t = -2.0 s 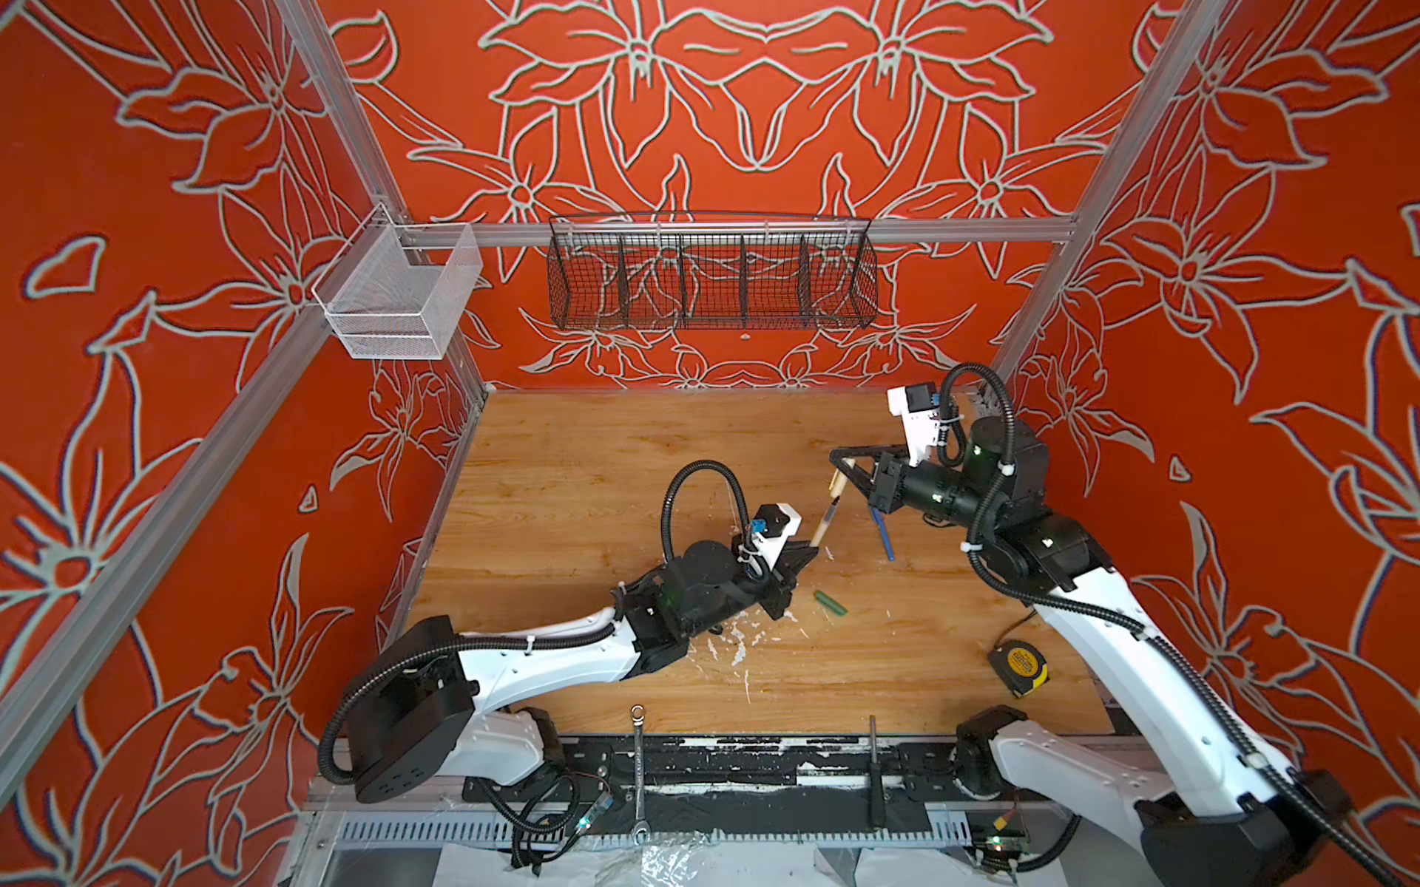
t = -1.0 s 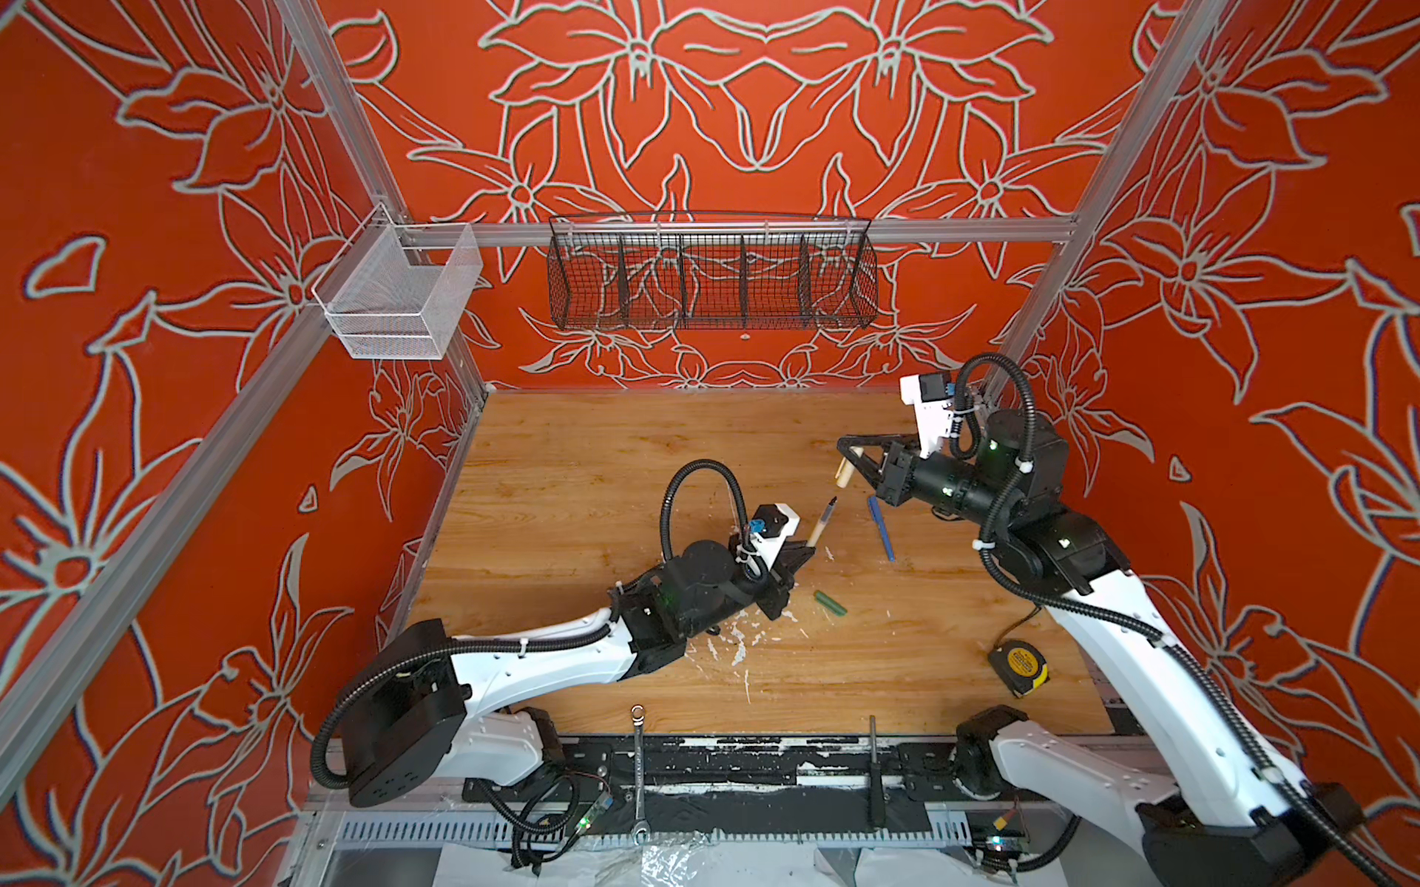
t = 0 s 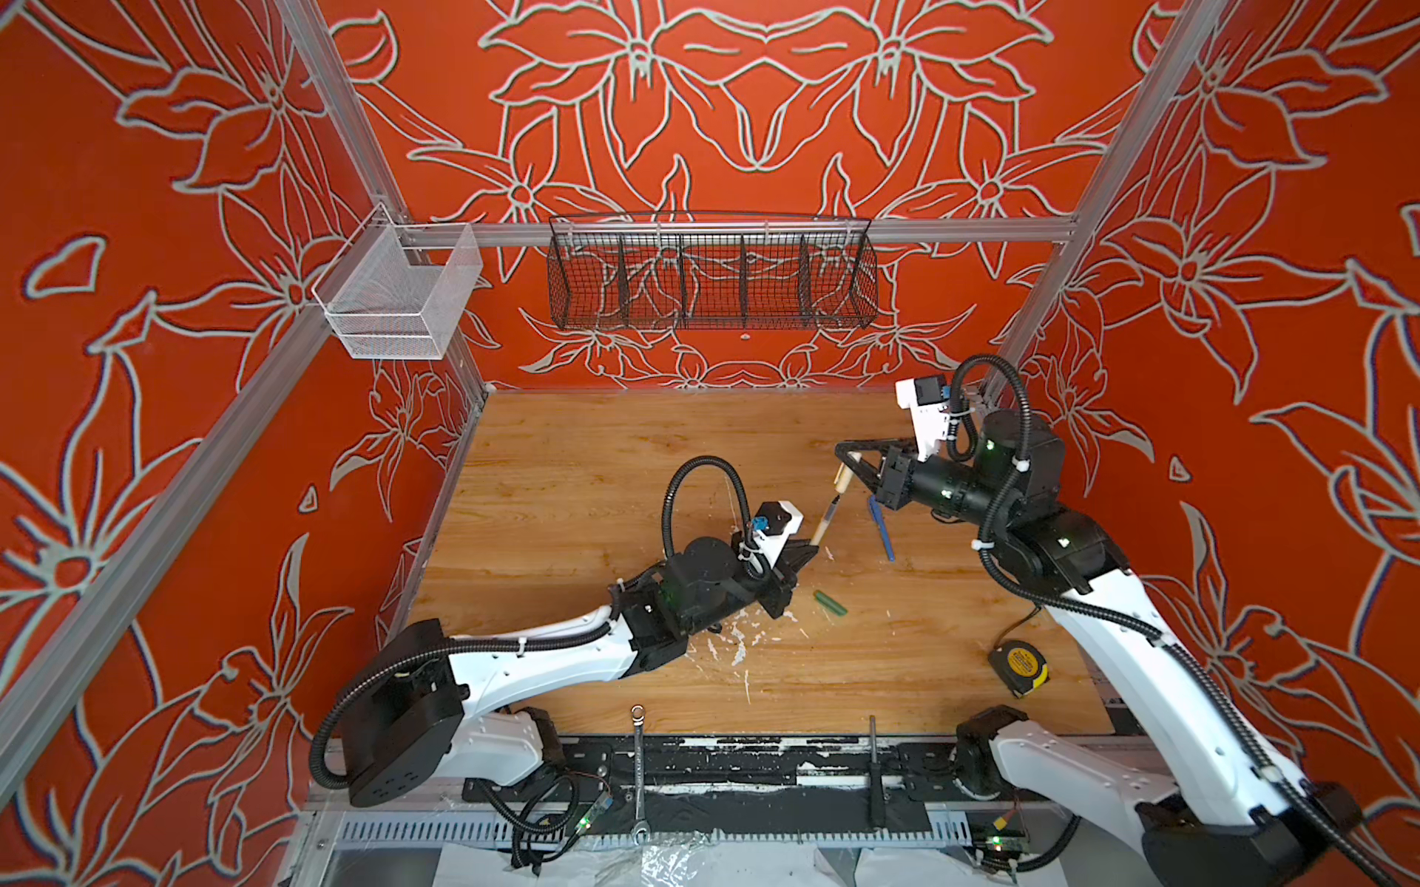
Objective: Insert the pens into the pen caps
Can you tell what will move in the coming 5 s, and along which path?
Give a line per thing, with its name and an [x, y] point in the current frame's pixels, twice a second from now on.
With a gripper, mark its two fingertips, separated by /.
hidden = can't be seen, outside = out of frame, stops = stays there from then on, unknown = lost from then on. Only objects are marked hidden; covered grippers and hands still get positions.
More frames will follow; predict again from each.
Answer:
robot's right gripper: [837, 449]/[841, 448] [836, 454]/[840, 452] [828, 461]/[831, 460] [823, 470]/[826, 469] [821, 476]/[825, 476] [808, 499]/[823, 499] stops

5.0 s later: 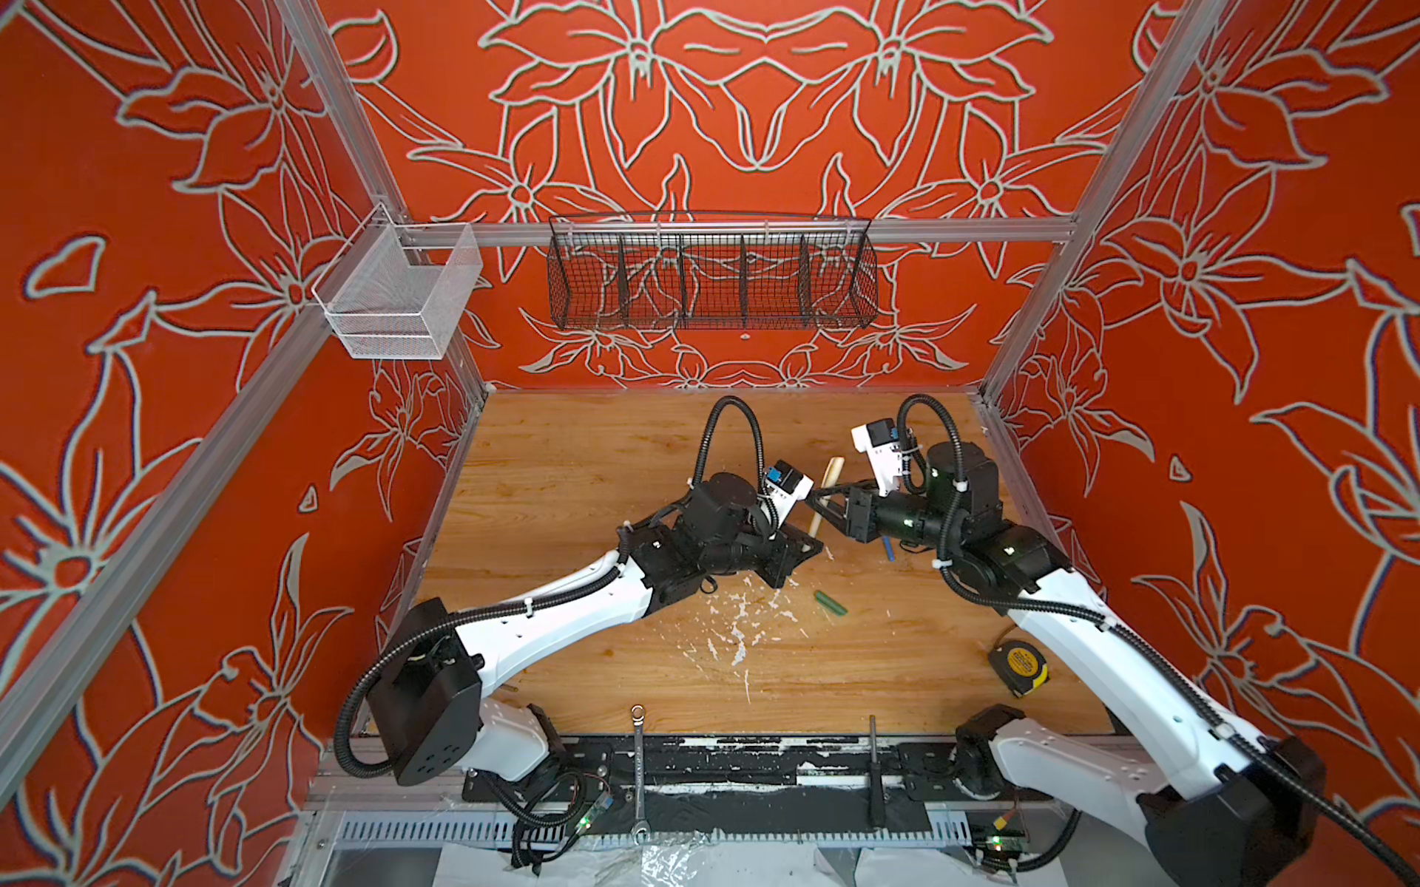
beige pen: [819, 510] [808, 528] [808, 532] [808, 533] [808, 534] [808, 531] [814, 527] [823, 524] [825, 526] [823, 546] [823, 532]
beige pen cap: [832, 472] [819, 497] [819, 501] [819, 503] [819, 506] [818, 502] [825, 499] [832, 499] [834, 501] [837, 521] [828, 503]
robot's left gripper: [816, 544]/[818, 546] [804, 564]/[806, 566] [804, 568]/[806, 569] [805, 568]/[807, 569] [805, 567]/[807, 568] [805, 558]/[807, 560] [810, 552]/[812, 553] [817, 546]/[819, 547] [822, 546]/[824, 547] [769, 496]/[790, 499] [698, 527]/[746, 537]
robot's right gripper: [807, 497]/[817, 494] [837, 479]/[854, 477] [820, 475]/[834, 475] [814, 471]/[824, 471] [807, 476]/[815, 476] [807, 473]/[810, 473] [818, 473]/[822, 474] [827, 474]/[831, 475] [830, 477]/[834, 479] [832, 494]/[837, 495] [817, 484]/[821, 485]

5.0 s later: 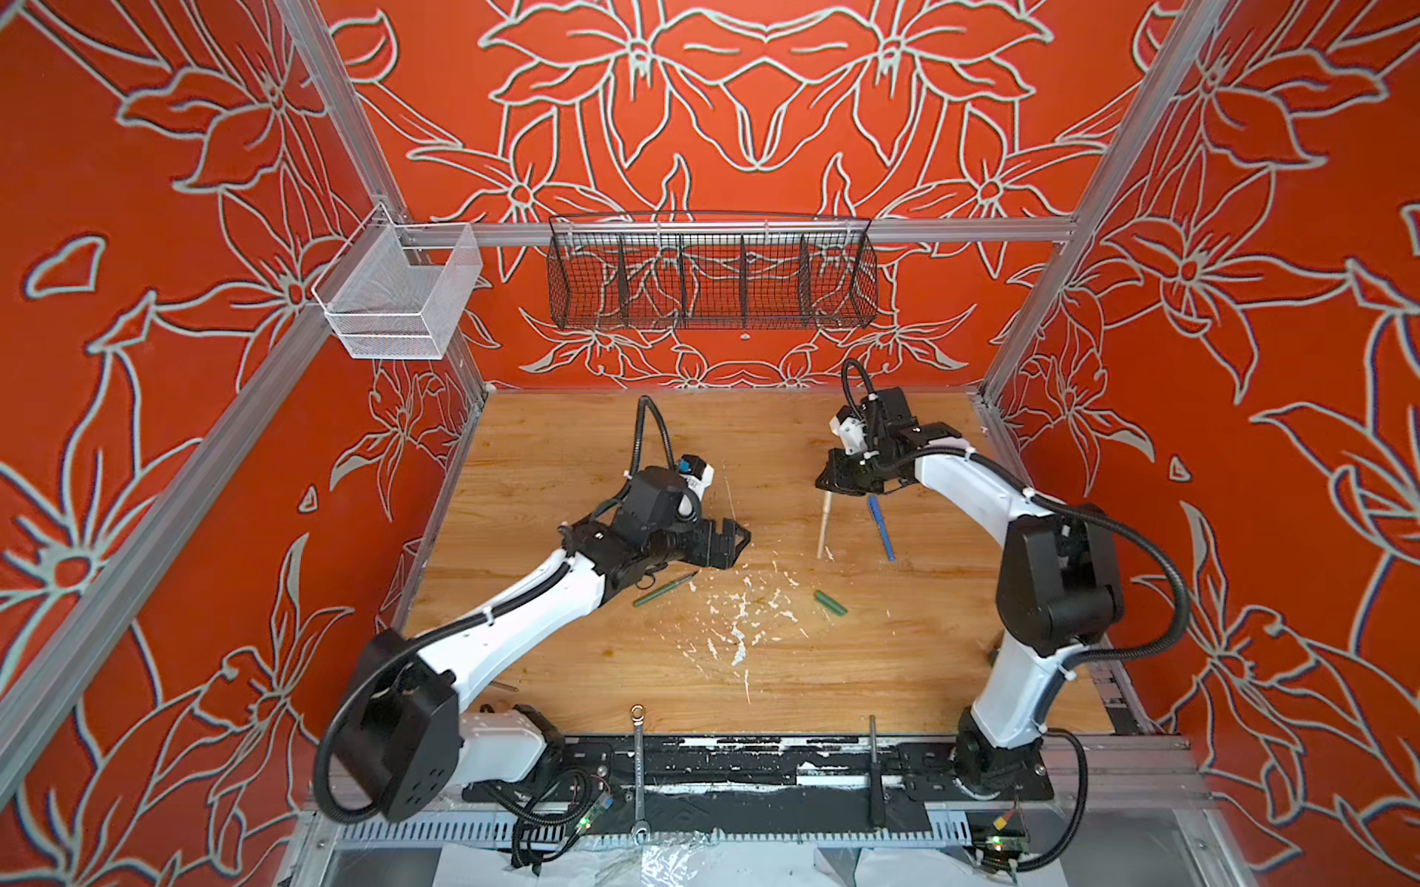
robot's left gripper: [699, 527]/[746, 537] [644, 572]/[696, 577] [635, 571]/[688, 576] [634, 570]/[685, 570] [638, 572]/[689, 573] [640, 573]/[690, 574] [640, 573]/[690, 574] [639, 575]/[689, 576] [638, 574]/[688, 576] [635, 574]/[686, 576] [632, 586]/[683, 589]
robot's right gripper: [817, 484]/[821, 485] [816, 502]/[823, 502] [820, 492]/[840, 492] [812, 578]/[835, 574] [795, 595]/[818, 591] [802, 616]/[824, 612] [829, 613]/[851, 613] [827, 617]/[850, 614] [829, 608]/[849, 605] stops

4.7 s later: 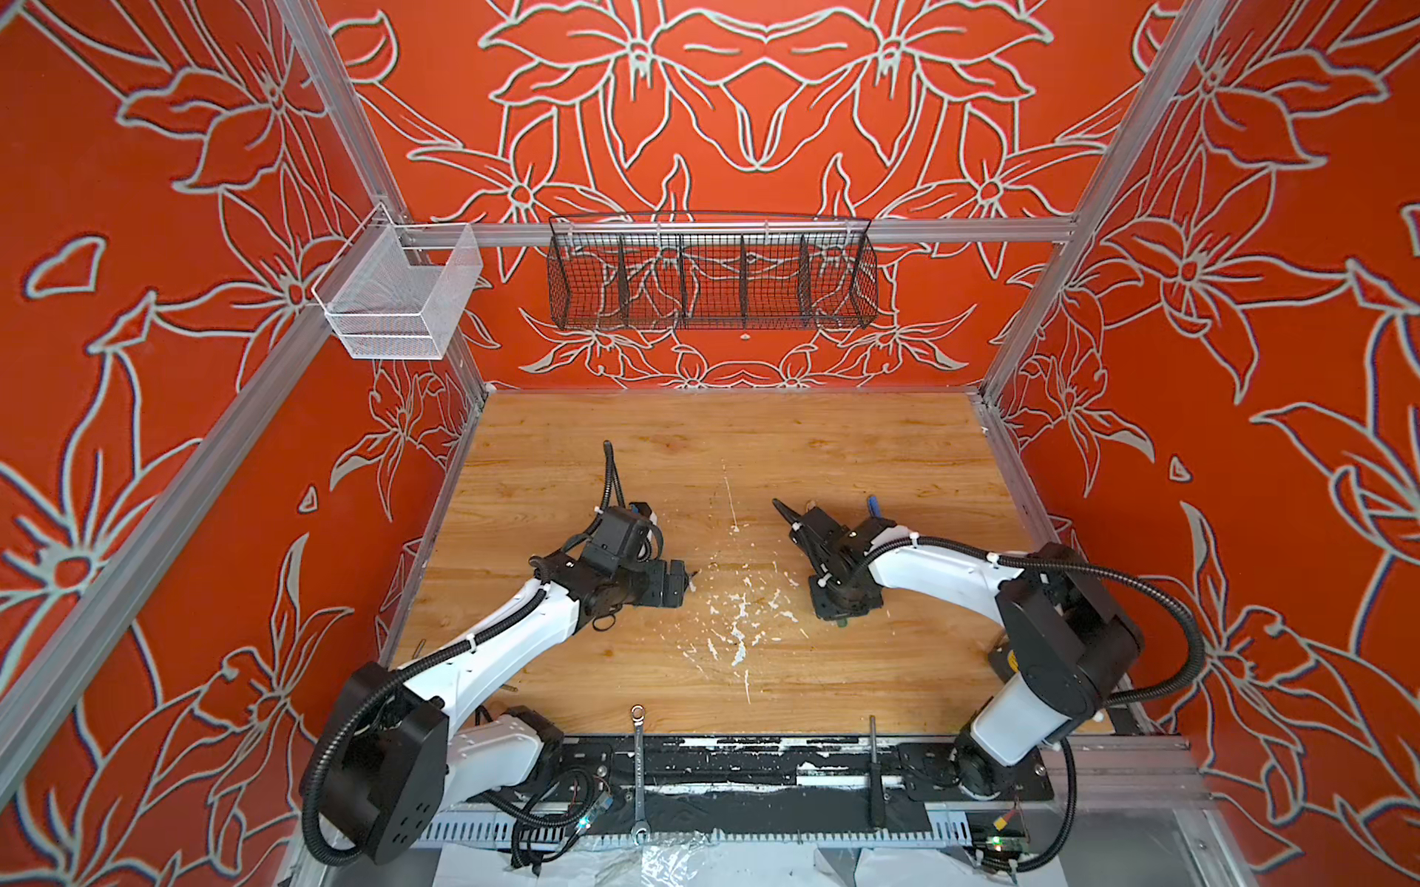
green pen cap: [837, 612] hidden hidden hidden hidden hidden hidden hidden hidden [818, 473] [814, 475]
robot's left gripper: [634, 578]/[685, 581] [630, 593]/[681, 596] [635, 585]/[686, 589] [650, 590]/[699, 595] [663, 625]/[696, 629] [669, 624]/[683, 627] [686, 624]/[688, 624] [730, 580]/[731, 581] [772, 573]/[774, 574] [775, 565]/[777, 567] [783, 557]/[785, 558]
robot's right gripper: [835, 609]/[845, 607] [834, 607]/[843, 604] [836, 600]/[842, 598] [828, 593]/[834, 592] [822, 594]/[827, 593] [824, 595]/[830, 594] [822, 587]/[828, 586] [812, 541]/[817, 540] [815, 490]/[820, 489] [821, 470]/[825, 468] [811, 475]/[815, 473]

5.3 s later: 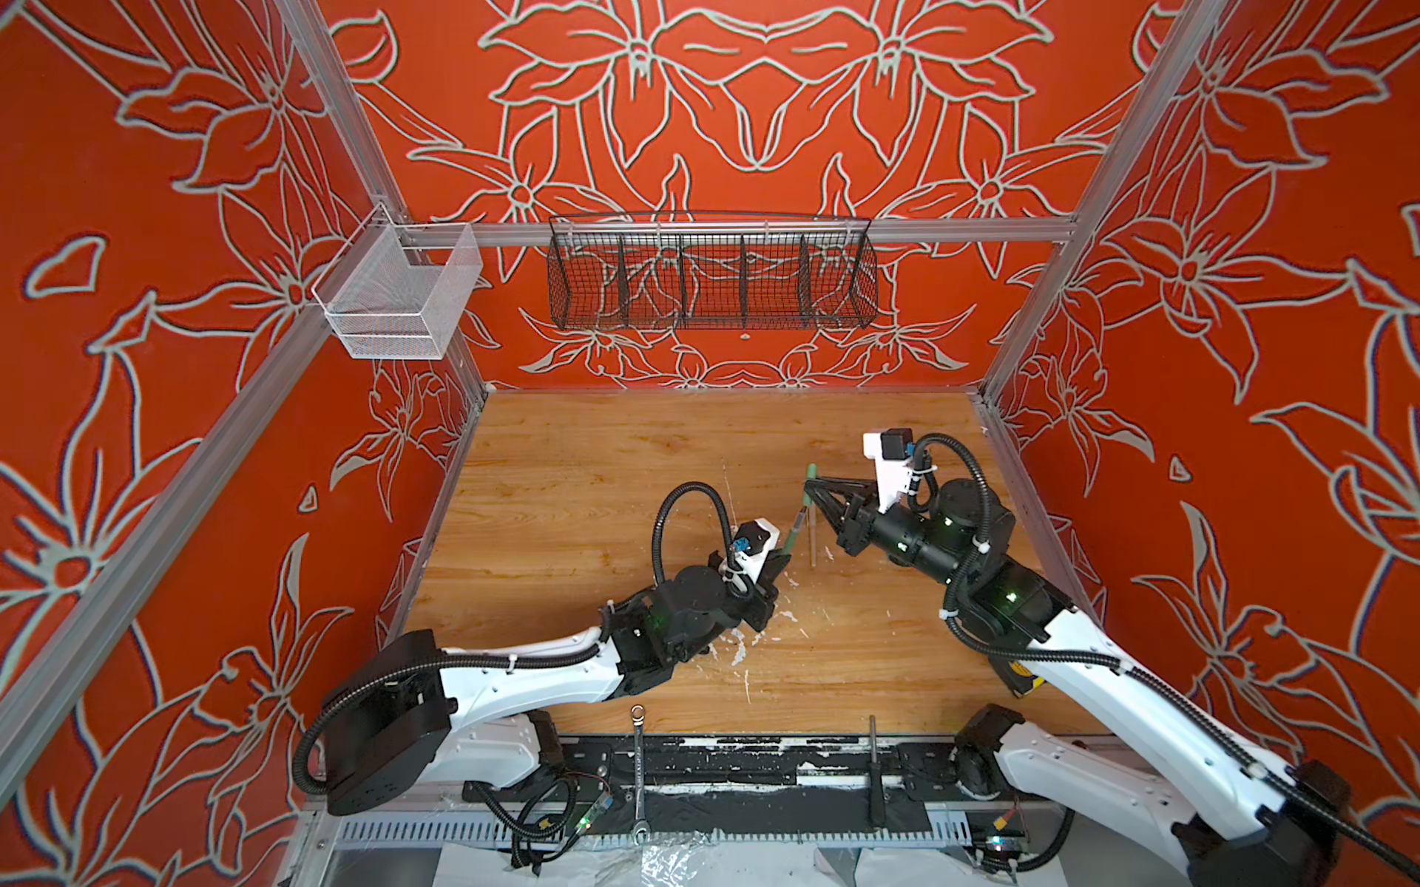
robot's right gripper: [806, 485]/[810, 482] [808, 484]/[812, 482] [805, 488]/[808, 486] [805, 490]/[808, 488] [802, 492]/[805, 489] [803, 495]/[807, 493] [799, 499]/[805, 495] [795, 520]/[810, 508] [791, 511]/[794, 508] stops

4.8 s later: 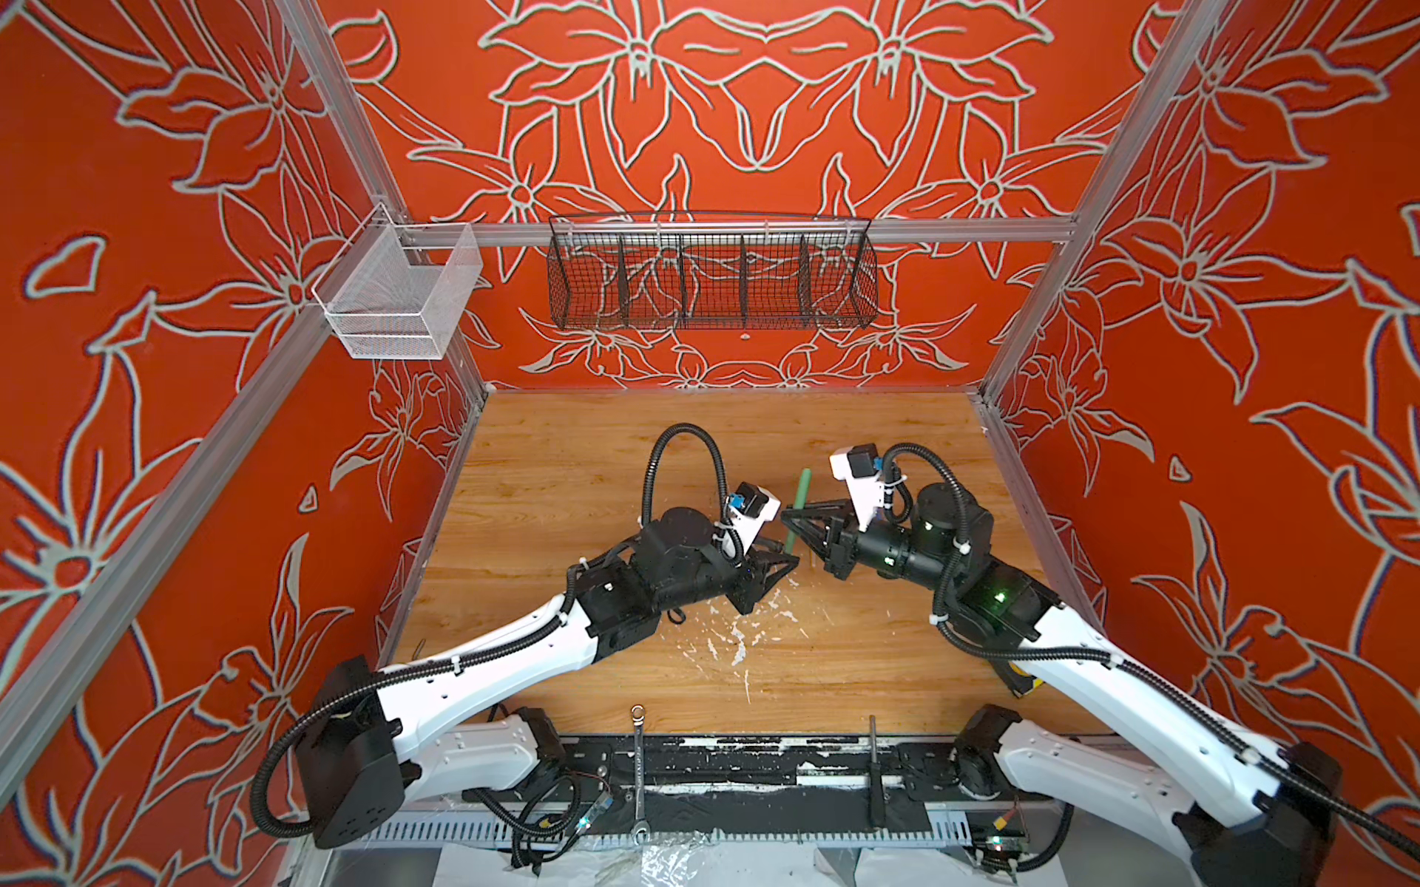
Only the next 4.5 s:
green pen: [794, 521] [792, 521] [794, 521] [789, 530] [785, 537] [785, 537] [785, 536] [781, 533] [780, 540] [775, 563]
green pen cap: [803, 486] [801, 488] [803, 488] [798, 499] [794, 508] [794, 508] [794, 508] [792, 508] [789, 517] [784, 540]
robot's right gripper: [782, 515]/[785, 512] [779, 517]/[782, 514] [782, 522]/[788, 516] [811, 488]/[829, 478] [794, 484]/[812, 476] [787, 481]/[800, 476] [788, 480]/[791, 479] [788, 490]/[792, 491] [787, 507]/[791, 508] [780, 522]/[784, 524]

